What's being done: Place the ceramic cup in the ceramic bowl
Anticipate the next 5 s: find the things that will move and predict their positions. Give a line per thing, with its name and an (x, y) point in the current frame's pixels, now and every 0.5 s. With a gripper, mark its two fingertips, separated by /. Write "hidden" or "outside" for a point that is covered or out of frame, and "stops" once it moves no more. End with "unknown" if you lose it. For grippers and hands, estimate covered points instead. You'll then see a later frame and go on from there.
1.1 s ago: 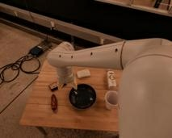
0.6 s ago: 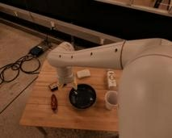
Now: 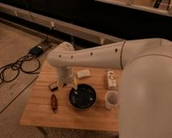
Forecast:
translucent white cup: (112, 100) (112, 100) (112, 100) (112, 100) (112, 100) (112, 100) (112, 100) (112, 100) (112, 100) (111, 98) (103, 91)
robot's right gripper: (60, 90)/(77, 88) (60, 90)/(77, 88) (60, 90)/(77, 88) (60, 90)/(77, 88) (69, 90)/(86, 90) (81, 93)/(97, 95) (91, 96)/(107, 99) (97, 97)/(113, 102) (100, 98)/(111, 100) (104, 97)/(105, 97) (97, 89)/(98, 89)

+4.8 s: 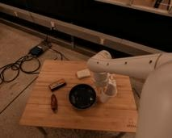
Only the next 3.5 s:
translucent white cup: (109, 93) (95, 88) (87, 89) (84, 91) (83, 92) (83, 93) stops
robot's right gripper: (101, 93)/(102, 93) (88, 87)/(89, 86) (78, 90)/(79, 90) (76, 94)/(78, 93) (71, 97)/(83, 92) (68, 98)/(85, 90) (69, 96)/(86, 88) (72, 88)/(91, 83)

